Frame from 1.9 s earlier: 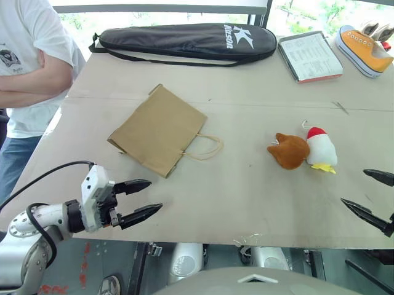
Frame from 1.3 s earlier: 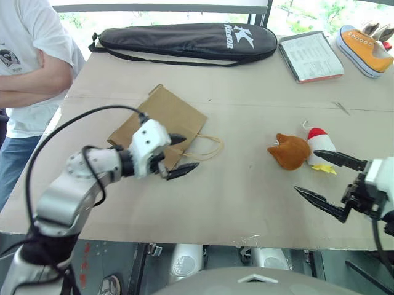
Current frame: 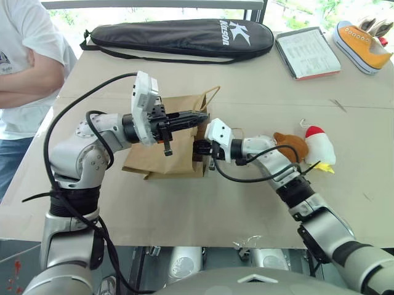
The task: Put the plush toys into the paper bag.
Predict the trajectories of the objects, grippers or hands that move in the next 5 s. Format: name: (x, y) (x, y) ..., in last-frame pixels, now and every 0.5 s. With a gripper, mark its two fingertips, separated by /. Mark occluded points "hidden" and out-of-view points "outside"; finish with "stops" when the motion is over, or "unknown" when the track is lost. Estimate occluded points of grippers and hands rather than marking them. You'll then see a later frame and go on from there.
brown paper bag: (170, 136) (184, 116) (198, 105) (205, 106) (209, 105) (208, 109) (202, 111) (205, 112) (207, 112) (200, 111) (196, 113)
brown plush toy: (289, 151) (289, 151) (289, 151) (290, 150) (287, 144) (228, 122) (205, 123) (213, 126) (217, 125) (212, 126) (206, 124)
white chicken plush toy: (321, 149) (321, 149) (321, 149) hidden hidden (325, 147) (328, 148) (329, 149) (326, 146) (245, 119) (224, 107)
left gripper: (206, 114)/(208, 116) (193, 76)/(195, 79) (186, 61)/(187, 64) (201, 67)/(203, 70) (208, 69)/(210, 72) (220, 70)/(221, 72) (215, 78)/(217, 80) (210, 82)/(212, 84) (216, 80)/(217, 82) (222, 78)/(223, 80) (213, 82)/(214, 85)
right gripper: (181, 145)/(180, 147) (183, 130)/(182, 133) (207, 125)/(202, 129) (271, 131)/(252, 143) (285, 140)/(277, 147) (224, 121)/(220, 128) (211, 118)/(205, 129) (273, 113)/(260, 133) (321, 140)/(314, 150) (244, 119)/(239, 127) (224, 105)/(220, 115)

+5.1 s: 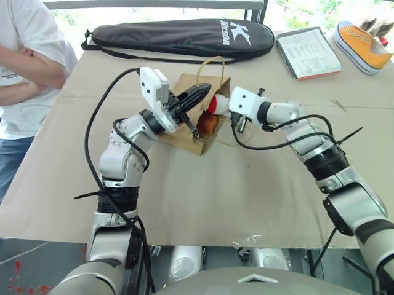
brown paper bag: (195, 113) (180, 127) (173, 130) (174, 128) (195, 113) (226, 106) (245, 116) (255, 118) (250, 105) (250, 105) (253, 97)
brown plush toy: (205, 124) hidden hidden hidden hidden (228, 120) (236, 126) hidden hidden hidden hidden
white chicken plush toy: (224, 106) hidden hidden (187, 116) (206, 100) (237, 96) (258, 110) (269, 118) (259, 113) (259, 113) (268, 105)
left gripper: (210, 84)/(212, 86) (206, 86)/(208, 89) (199, 91)/(201, 93) (198, 92)/(200, 94) (190, 76)/(192, 79) (189, 72)/(195, 78) (191, 98)/(201, 114) (195, 118)/(204, 142) (207, 111)/(214, 137) (227, 112)/(225, 139) (237, 111)/(233, 121)
right gripper: (225, 104)/(220, 113) (190, 112)/(187, 122) (238, 112)/(230, 128) (229, 107)/(227, 112) (242, 65)/(241, 68) (273, 52)/(264, 63) (291, 102)/(278, 117) (264, 144)/(262, 147) (260, 133)/(253, 142) (292, 144)/(273, 170) (303, 142)/(277, 171)

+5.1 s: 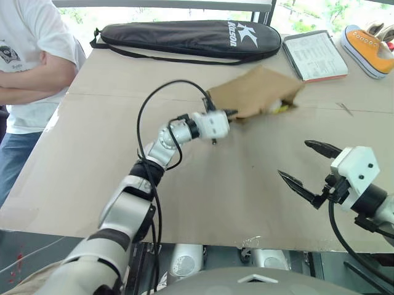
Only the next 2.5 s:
brown paper bag: (254, 95) (237, 107) (233, 123) (231, 136) stops
white chicken plush toy: (270, 103) hidden hidden (248, 146) hidden hidden
left gripper: (238, 111)/(234, 117) (211, 113)/(214, 114) (207, 128)/(209, 130) (203, 139)/(206, 143) (195, 136)/(198, 147) (186, 132)/(191, 152)
right gripper: (304, 141)/(278, 170) (301, 132)/(275, 163) (297, 135)/(272, 168) (294, 140)/(271, 173) (308, 146)/(285, 179) (322, 152)/(299, 186)

